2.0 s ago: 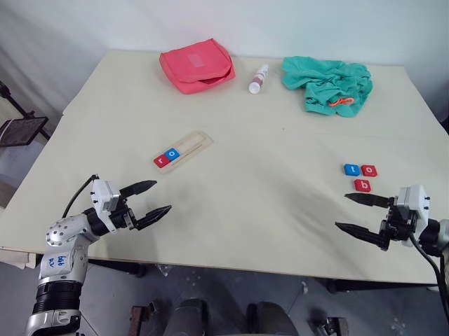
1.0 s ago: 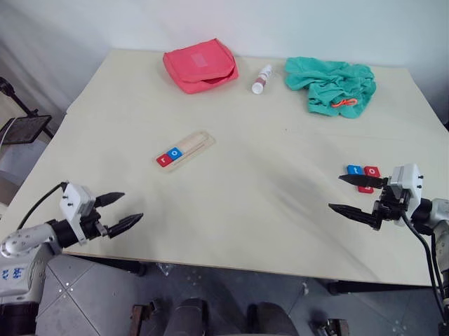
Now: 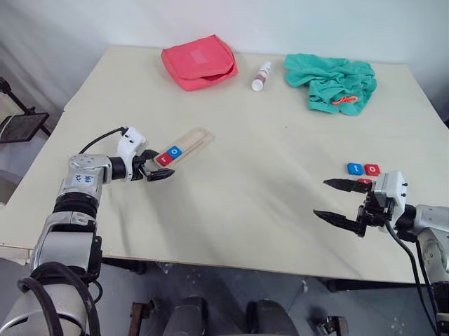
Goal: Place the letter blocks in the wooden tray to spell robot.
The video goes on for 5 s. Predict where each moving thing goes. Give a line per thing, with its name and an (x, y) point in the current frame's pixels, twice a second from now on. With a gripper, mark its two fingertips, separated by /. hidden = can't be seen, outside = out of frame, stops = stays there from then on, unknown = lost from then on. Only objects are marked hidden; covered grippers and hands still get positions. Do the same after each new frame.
wooden tray: (184, 149) (189, 148) (202, 155) (235, 176) (269, 195) (274, 205) (272, 212) (272, 212) (271, 211) (264, 208) (260, 207)
red letter r block: (164, 159) (168, 156) (180, 162) (210, 179) (242, 193) (247, 202) (246, 208) (246, 208) (245, 208) (239, 206) (234, 206)
blue letter o block: (174, 152) (179, 149) (196, 154) (230, 174) (264, 192) (268, 202) (267, 208) (267, 208) (265, 207) (259, 206) (255, 204)
red letter b block: (365, 184) (364, 184) (366, 184) (366, 184) (367, 185) (368, 186) (368, 186) (368, 186) (366, 184) (358, 178) (351, 174)
red letter o block: (372, 169) (371, 169) (373, 170) (373, 170) (374, 171) (375, 171) (375, 171) (375, 171) (373, 169) (364, 163) (357, 160)
blue letter t block: (355, 169) (354, 169) (356, 169) (355, 169) (357, 169) (358, 170) (358, 169) (357, 169) (356, 169) (347, 163) (340, 160)
left gripper: (159, 153)/(175, 171) (162, 150)/(177, 167) (174, 156)/(186, 174) (206, 170)/(214, 194) (234, 186)/(243, 209) (239, 195)/(248, 218) (236, 198)/(244, 223) (208, 173)/(214, 204) (205, 181)/(211, 213) (206, 183)/(211, 215) (206, 184)/(210, 216)
right gripper: (323, 182)/(313, 211) (323, 182)/(313, 211) (324, 180)/(313, 209) (325, 180)/(316, 210) (332, 187)/(321, 216) (337, 189)/(326, 218) (337, 190)/(326, 219) (375, 180)/(347, 194) (387, 192)/(354, 196) (389, 195)/(357, 198) (386, 198)/(354, 202)

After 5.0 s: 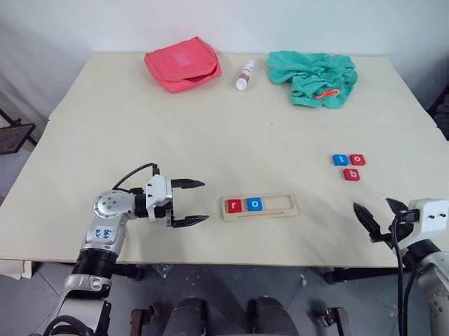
red letter b block: (351, 174) (353, 176) (353, 176) (352, 175) (351, 174) (350, 175) (343, 190) (333, 203) (331, 206) stops
left gripper: (206, 184)/(210, 216) (204, 186)/(208, 219) (206, 190)/(209, 224) (209, 196)/(212, 230) (210, 197)/(214, 232) (210, 197)/(215, 231) (210, 197)/(214, 232) (211, 194)/(214, 228) (211, 193)/(215, 227) (211, 194)/(214, 228) (209, 196)/(213, 230)
right gripper: (386, 198)/(354, 202) (387, 203)/(354, 208) (391, 200)/(357, 206) (378, 173)/(345, 177) (367, 172)/(336, 175) (360, 174)/(340, 175) (352, 190)/(335, 189) (343, 202)/(325, 200) (340, 199)/(312, 204) (337, 187)/(319, 208) (337, 188)/(332, 216)

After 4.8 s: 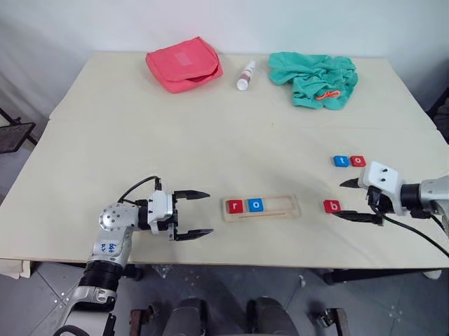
red letter b block: (332, 207) (335, 208) (315, 205) (295, 203) (281, 201) (275, 204) (275, 206) (274, 205) (272, 205) (269, 206) (267, 206)
red letter o block: (358, 161) (361, 163) hidden hidden hidden hidden hidden hidden (361, 164) (364, 165) (366, 166)
blue letter t block: (341, 161) (344, 163) (345, 163) (345, 164) (344, 163) hidden (347, 165) (346, 164) (345, 164) (347, 165) (349, 166)
right gripper: (340, 185)/(333, 213) (333, 192)/(331, 220) (313, 193)/(312, 216) (293, 194)/(293, 212) (279, 193)/(279, 209) (272, 195)/(275, 214) (276, 192)/(278, 215) (280, 199)/(280, 211) (280, 205)/(280, 207) (281, 202)/(281, 205) (282, 199)/(282, 202)

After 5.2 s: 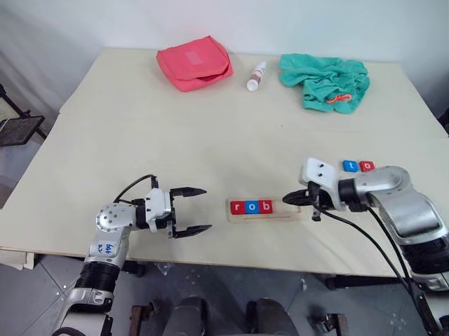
red letter o block: (367, 167) (368, 167) (368, 167) (368, 167) (367, 166) (367, 166) (364, 164) (363, 164) (362, 164) (356, 177) (334, 203)
right gripper: (283, 198)/(283, 201) (329, 194)/(317, 198) (380, 188)/(352, 192) (395, 187)/(363, 190) (391, 169)/(361, 172) (386, 160)/(356, 164) (384, 163)/(356, 165) (379, 162)/(351, 164) (373, 163)/(350, 164) (366, 175)/(348, 175) (343, 200)/(326, 201)

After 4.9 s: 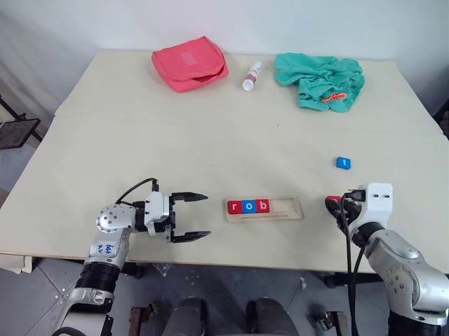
red letter o block: (334, 202) (334, 205) (334, 208) (334, 208) (312, 197) (290, 204) (286, 206) (286, 207) (283, 207) (282, 207) (280, 207)
blue letter t block: (343, 163) (343, 163) (344, 164) (344, 164) hidden (350, 167) stops
left gripper: (208, 197)/(211, 232) (209, 196)/(213, 230) (210, 194)/(214, 228) (208, 195)/(213, 229) (209, 192)/(215, 226) stops
right gripper: (343, 201)/(326, 200) (342, 195)/(326, 207) (341, 190)/(327, 215) (335, 197)/(332, 216) (314, 190)/(312, 206) (291, 196)/(291, 212) (290, 201)/(290, 213) (293, 205)/(293, 212) (293, 209)/(293, 212) (296, 200)/(296, 203) (337, 180)/(320, 189)

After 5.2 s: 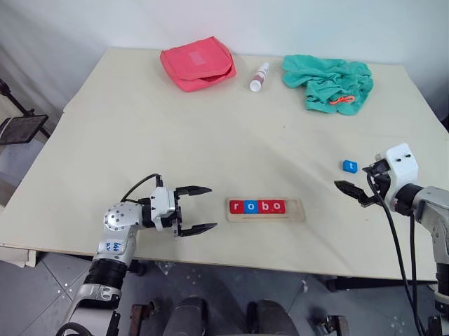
blue letter t block: (350, 167) (351, 167) (350, 166) (347, 166) (350, 172) (346, 187) (337, 206) (334, 214) (333, 214) (331, 216) (329, 215)
right gripper: (362, 169)/(334, 182) (375, 161)/(344, 162) (363, 162)/(334, 163) (358, 163)/(331, 163) (360, 170)/(335, 169) (355, 183)/(330, 182) (349, 201)/(320, 200) (349, 207)/(324, 215) (342, 207)/(326, 228) (334, 208)/(325, 225) (330, 208)/(323, 221)

